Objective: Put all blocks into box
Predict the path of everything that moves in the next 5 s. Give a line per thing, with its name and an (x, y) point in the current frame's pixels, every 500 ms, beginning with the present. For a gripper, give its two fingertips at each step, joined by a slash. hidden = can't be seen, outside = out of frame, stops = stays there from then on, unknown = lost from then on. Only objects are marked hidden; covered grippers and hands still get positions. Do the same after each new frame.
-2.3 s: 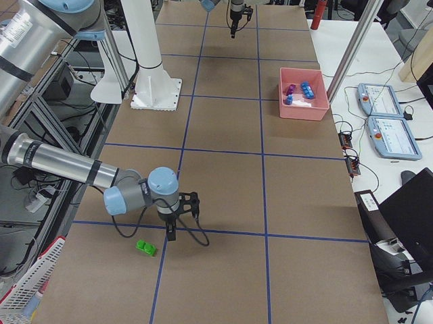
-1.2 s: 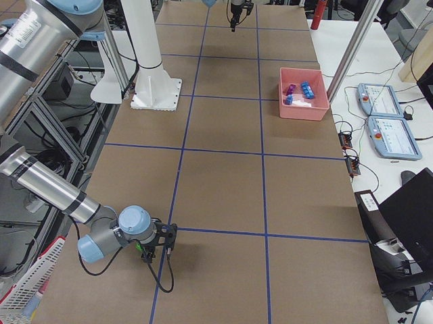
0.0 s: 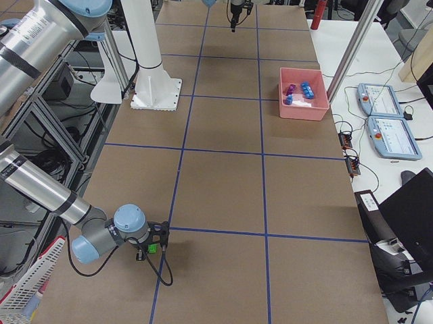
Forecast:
green block: (146, 248) (185, 215) (224, 183) (262, 149) (286, 107) (298, 89) (305, 85) (306, 88) (304, 93) (302, 98) (301, 99)
robot's left gripper: (236, 23)/(233, 32) (235, 23)/(232, 32) (237, 18)/(234, 26) (239, 7)/(236, 14) (240, 4)/(235, 11) (240, 3)/(235, 10) (240, 4)/(235, 10) (240, 4)/(235, 10) (240, 4)/(235, 10) (239, 4)/(234, 10) outside/(236, 3)
robot's right gripper: (150, 241)/(149, 250) (174, 218)/(174, 226) (227, 182)/(228, 190) (266, 140)/(267, 146) (287, 99)/(289, 105) (298, 82)/(300, 86) (303, 82)/(306, 85) (304, 85)/(307, 89) (301, 82)/(307, 89) (298, 73)/(305, 82) (287, 72)/(294, 81)

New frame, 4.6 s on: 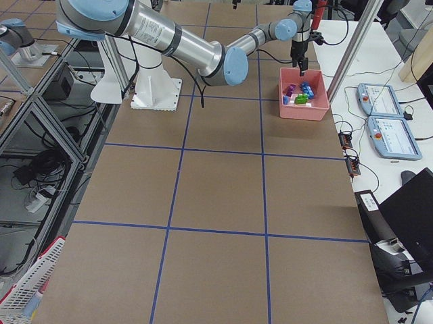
robot's left gripper: (238, 3)/(234, 9) outside outside stops
robot's right gripper: (296, 69)/(303, 78) (284, 77)/(290, 87) (268, 102)/(273, 115) (253, 126)/(258, 140) (228, 165)/(234, 185) (205, 188)/(209, 210) (203, 190)/(207, 213) (204, 189)/(208, 212) (205, 188)/(209, 211) (208, 186)/(213, 208) (211, 184)/(216, 206)

